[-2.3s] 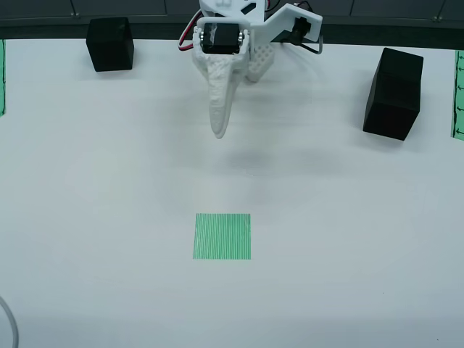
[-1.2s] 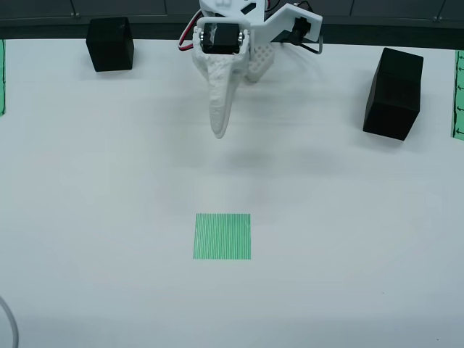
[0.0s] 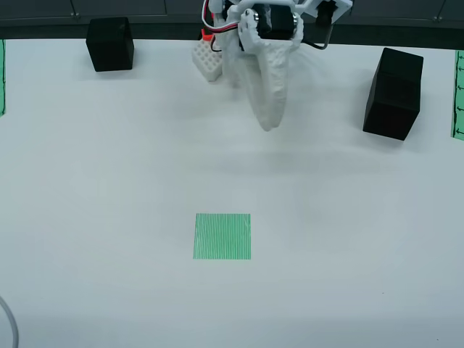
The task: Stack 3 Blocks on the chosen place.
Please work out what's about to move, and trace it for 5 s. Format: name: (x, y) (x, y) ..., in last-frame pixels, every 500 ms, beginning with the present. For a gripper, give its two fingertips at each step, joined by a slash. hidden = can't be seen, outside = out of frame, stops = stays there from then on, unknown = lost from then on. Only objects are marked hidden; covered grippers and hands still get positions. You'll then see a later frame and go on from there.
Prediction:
black cube: (392, 108) (392, 108) (392, 108) (392, 108) (392, 108) (392, 108) (394, 109) (376, 130) (291, 175) (220, 207) (215, 225)
white robot gripper: (267, 130)/(275, 126) (323, 104)/(338, 102) (367, 88)/(395, 87) (373, 77)/(435, 74) (363, 86)/(438, 90) (363, 98)/(437, 105) (369, 106)/(431, 113) (352, 126)/(405, 143) (281, 168)/(302, 195) (218, 202)/(217, 231) (212, 220)/(210, 251)

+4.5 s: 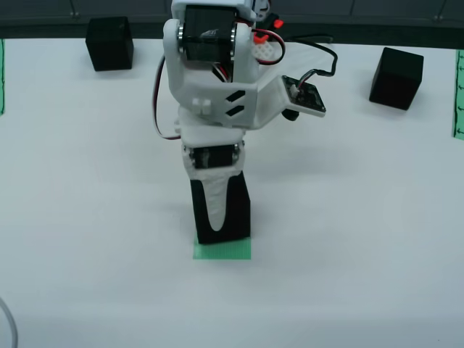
black cube: (220, 207) (215, 225) (218, 215) (219, 212) (218, 217) (218, 220) stops
black cube: (397, 78) (397, 78) (397, 78) (397, 78) (397, 78) (397, 78) (399, 79) (402, 79) (408, 81) (418, 81) (421, 84)
white robot gripper: (218, 202)/(217, 231) (212, 220)/(210, 251) (219, 225)/(220, 260) (212, 223)/(212, 261) (211, 211)/(211, 253) (327, 118)/(390, 115) (376, 76)/(456, 59) (382, 68)/(448, 58) (387, 74)/(450, 73) (393, 83)/(451, 86) (395, 87)/(451, 93)

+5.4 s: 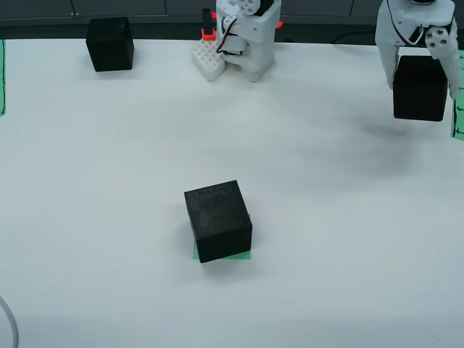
black cube: (420, 88) (364, 109) (292, 137) (219, 166) (205, 181) (211, 186) (217, 187) (223, 189) stops
white robot gripper: (392, 89)/(454, 99) (339, 102)/(395, 125) (278, 133)/(310, 161) (217, 164)/(224, 196) (205, 180)/(207, 213) (212, 185)/(215, 217) (216, 185)/(221, 219) (211, 177)/(222, 214) (177, 124)/(203, 155) (96, 65)/(95, 80) (97, 41)/(90, 60)

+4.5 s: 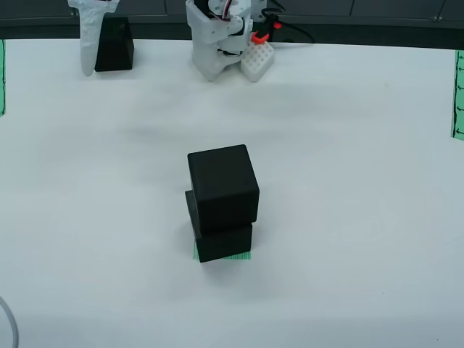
black cube: (110, 44) (110, 44) (110, 44) (106, 46) (99, 49) (93, 52) (68, 57) (32, 65) (43, 68) (125, 66) (166, 89)
white robot gripper: (90, 61)/(88, 75) (98, 39)/(90, 59) (106, 17)/(93, 43) (107, 16)/(93, 42) (104, 29)/(90, 53) (101, 41)/(88, 63) (78, 51)/(69, 71) (42, 57)/(38, 79) (44, 62)/(64, 82) (104, 64)/(174, 76) (137, 90)/(217, 98)

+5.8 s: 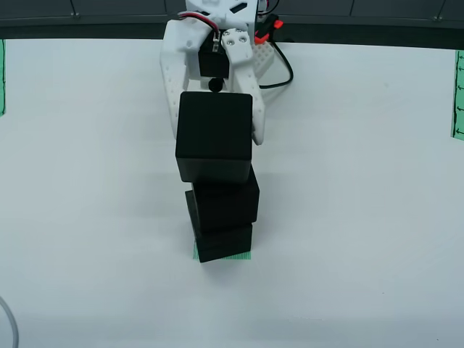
black cube: (214, 137) (209, 144) (210, 146) (212, 147) (214, 149) (216, 149) (221, 149) stops
white robot gripper: (178, 141)/(259, 144) (173, 147)/(253, 152) (173, 148)/(254, 154) (173, 145)/(257, 151) (172, 137)/(264, 142) (182, 109)/(276, 109) (212, 74)/(262, 69) (211, 102)/(237, 98) (210, 131)/(212, 128) (213, 137)/(210, 133) (217, 137)/(214, 133)

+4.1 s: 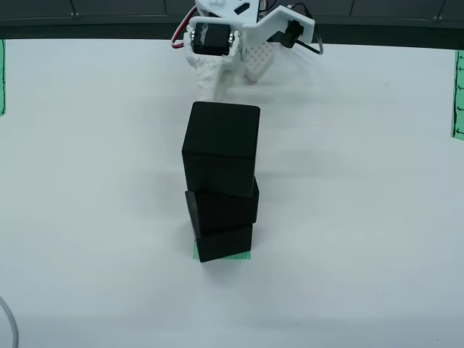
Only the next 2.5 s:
white robot gripper: (210, 136)/(207, 133) (213, 137)/(211, 133) (217, 137)/(215, 133) stops

